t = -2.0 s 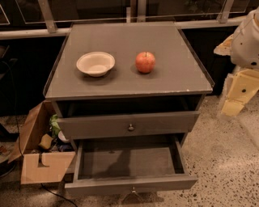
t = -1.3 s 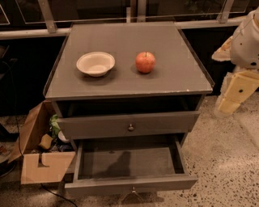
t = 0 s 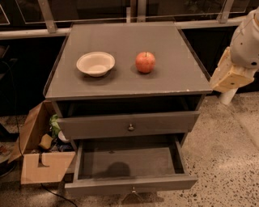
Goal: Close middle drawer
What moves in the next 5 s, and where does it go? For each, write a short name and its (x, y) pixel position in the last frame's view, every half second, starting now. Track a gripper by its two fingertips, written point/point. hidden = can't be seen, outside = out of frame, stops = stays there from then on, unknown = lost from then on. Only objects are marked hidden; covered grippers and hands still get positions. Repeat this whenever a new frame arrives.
robot gripper: (210, 81)/(212, 89) (210, 94)/(211, 101) (207, 126)/(209, 133) (204, 149)/(206, 156) (204, 152)/(205, 158) (195, 175)/(196, 180) (183, 197)/(185, 203) (181, 197)/(182, 203) (175, 196)/(177, 202) (171, 195)/(173, 200) (170, 196)/(172, 202)

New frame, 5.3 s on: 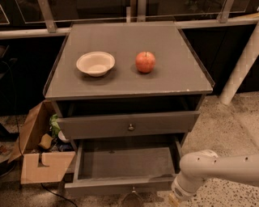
gray wooden drawer with metal knob: (130, 166) (130, 165) (130, 164) (130, 160) (129, 157) (129, 155) (129, 152) (129, 151) (128, 147) (128, 143) (128, 143)
robot gripper: (169, 197)/(172, 203) (168, 191)/(171, 196) (168, 184)/(170, 189) (165, 178)/(168, 183) (163, 174)/(166, 179) (162, 171)/(165, 176) (161, 167)/(164, 172) (162, 163)/(165, 168) (161, 156)/(164, 160) (161, 150)/(164, 154) (160, 149)/(163, 153)

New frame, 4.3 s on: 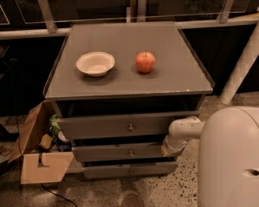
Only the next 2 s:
robot gripper: (161, 150)/(164, 154) (160, 149)/(163, 154) (160, 148)/(163, 153) (163, 150)/(166, 155) (172, 157)/(174, 162)

